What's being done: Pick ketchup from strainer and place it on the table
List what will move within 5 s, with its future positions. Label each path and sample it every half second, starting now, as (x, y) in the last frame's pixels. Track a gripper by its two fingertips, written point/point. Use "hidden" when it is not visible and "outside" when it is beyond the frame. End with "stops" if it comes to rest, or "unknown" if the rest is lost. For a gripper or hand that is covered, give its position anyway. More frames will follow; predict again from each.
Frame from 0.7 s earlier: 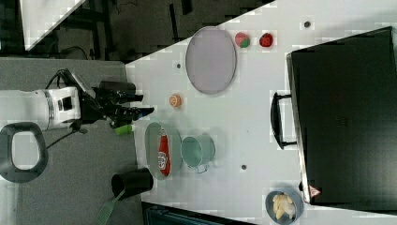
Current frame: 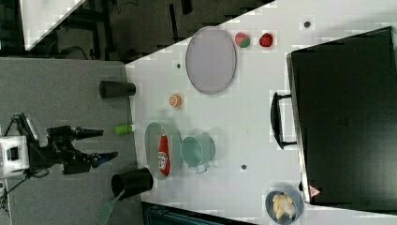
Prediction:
red ketchup bottle: (164, 154) (164, 154) (164, 154) (164, 154) (164, 154) (163, 153) (162, 152) (148, 152) (118, 154) (118, 136) (143, 129)
black two-finger gripper: (118, 154)/(104, 132) (117, 156)/(105, 146) (129, 159)/(119, 154) (147, 162)/(139, 159) (162, 164)/(155, 162) (165, 161)/(158, 160) (167, 158)/(160, 157) (154, 158)/(148, 157) (122, 160)/(117, 158) (124, 143)/(118, 141) (150, 138)/(143, 133)

